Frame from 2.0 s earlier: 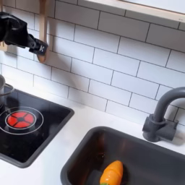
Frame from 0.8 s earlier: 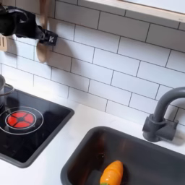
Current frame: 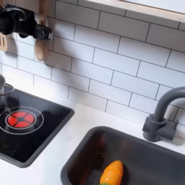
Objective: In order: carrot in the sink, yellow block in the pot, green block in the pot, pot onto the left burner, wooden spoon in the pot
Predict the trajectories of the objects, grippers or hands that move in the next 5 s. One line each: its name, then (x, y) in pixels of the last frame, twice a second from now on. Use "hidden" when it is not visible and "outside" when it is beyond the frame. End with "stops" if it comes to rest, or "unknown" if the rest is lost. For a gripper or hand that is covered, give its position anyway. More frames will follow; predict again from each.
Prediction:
wooden spoon: (42, 31) (42, 31) (37, 29) (33, 27) (21, 25) (9, 23) (2, 22) hidden hidden hidden hidden
gripper: (41, 30) (42, 31) (37, 25) (31, 21) (12, 30) (6, 50) outside outside outside outside outside

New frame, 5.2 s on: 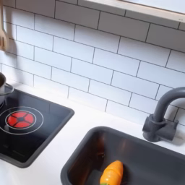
silver pot: (3, 89) (4, 87) stops
gripper: outside outside outside outside outside outside outside outside (5, 47) (25, 49) (38, 54)

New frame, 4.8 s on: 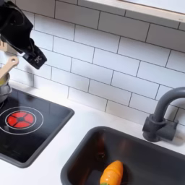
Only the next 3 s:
gripper: (32, 50) (44, 54) (44, 53) (45, 53) (65, 53) (83, 49) (83, 51)

